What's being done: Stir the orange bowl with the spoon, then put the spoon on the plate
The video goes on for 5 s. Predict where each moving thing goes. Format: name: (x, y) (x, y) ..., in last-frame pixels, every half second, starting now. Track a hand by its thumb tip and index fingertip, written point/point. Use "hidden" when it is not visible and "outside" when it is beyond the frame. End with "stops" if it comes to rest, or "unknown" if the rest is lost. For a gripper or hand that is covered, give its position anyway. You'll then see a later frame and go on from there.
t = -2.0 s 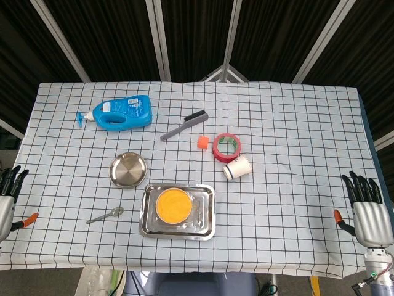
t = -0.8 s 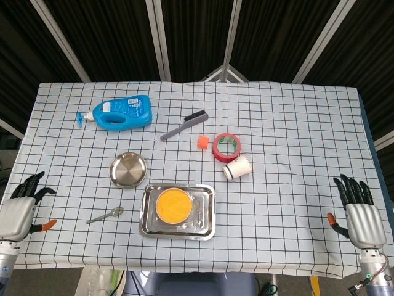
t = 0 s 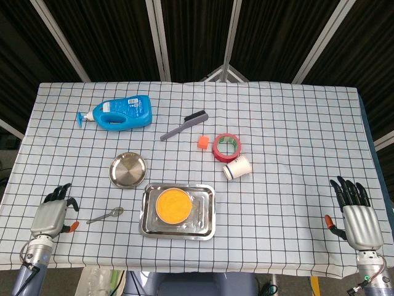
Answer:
metal spoon: (106, 215) (106, 215) (106, 215) (106, 215) (106, 216) (106, 215) (107, 217) (108, 216) (117, 205) (137, 199) (154, 199)
left hand: (78, 223)/(78, 210) (91, 223)/(91, 215) (94, 224)/(94, 218) (93, 223)/(93, 218) (92, 223)/(93, 219) (93, 223)/(93, 218) (94, 223)/(94, 219) (94, 220)/(94, 216) (101, 207)/(102, 203) (120, 200)/(122, 195) (137, 202)/(140, 195)
right hand: (326, 215)/(331, 180) (328, 215)/(333, 179) (328, 215)/(333, 179) (328, 215)/(334, 179) (328, 215)/(334, 180) (329, 215)/(334, 180) (329, 216)/(335, 180) (330, 216)/(336, 181) stops

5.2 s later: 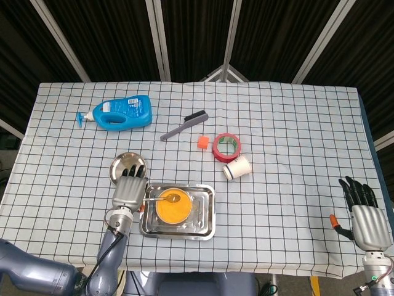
metal spoon: (161, 199) (161, 199) (161, 199) (161, 199) (161, 199) (161, 199) (161, 200) (161, 203) (160, 202) (161, 195) (162, 189)
left hand: (144, 202)/(147, 195) (135, 201)/(137, 181) (124, 198)/(126, 186) (136, 200)/(138, 191) (144, 201)/(145, 193) (146, 201)/(148, 195) (147, 202)/(149, 196) (148, 203)/(150, 197) (147, 201)/(150, 195) (149, 194)/(152, 188) (154, 187)/(160, 180)

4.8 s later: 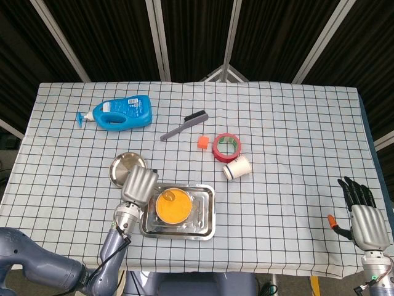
left hand: (151, 188)/(155, 181) (158, 186)/(167, 178) (165, 188)/(176, 182) (167, 191)/(179, 186) (173, 197)/(186, 192) (177, 200)/(190, 194) (175, 201)/(188, 195) (163, 193)/(175, 187) (169, 197)/(182, 192) (176, 199)/(190, 194) (178, 203)/(191, 197)

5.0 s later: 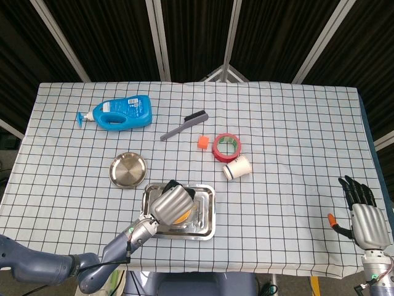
left hand: (178, 203)/(191, 197) (173, 203)/(187, 197) (178, 205)/(191, 200) (176, 205)/(189, 200) (167, 200)/(180, 194) (169, 200)/(183, 194) (172, 203)/(186, 197) (175, 205)/(188, 200) (165, 197)/(179, 191) (162, 194)/(176, 188) (162, 194)/(176, 188)

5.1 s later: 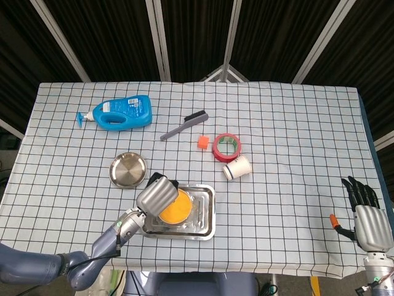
metal spoon: hidden hidden hidden hidden hidden hidden hidden hidden (131, 168) (107, 163) (109, 166)
left hand: (162, 194)/(175, 188) (169, 197)/(183, 191) (176, 201)/(190, 196) (177, 206)/(191, 201) (170, 206)/(184, 201) (164, 202)/(178, 197) (166, 205)/(179, 199) (159, 196)/(171, 191) (125, 169)/(136, 164) (100, 164)/(108, 157) (100, 166)/(107, 158)

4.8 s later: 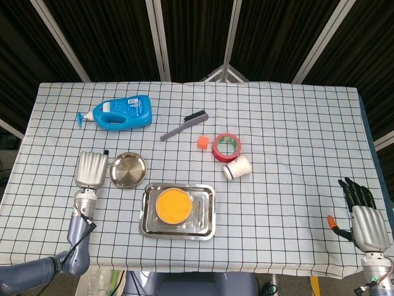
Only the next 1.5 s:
metal spoon: (108, 164) (111, 168) (114, 170) (117, 172)

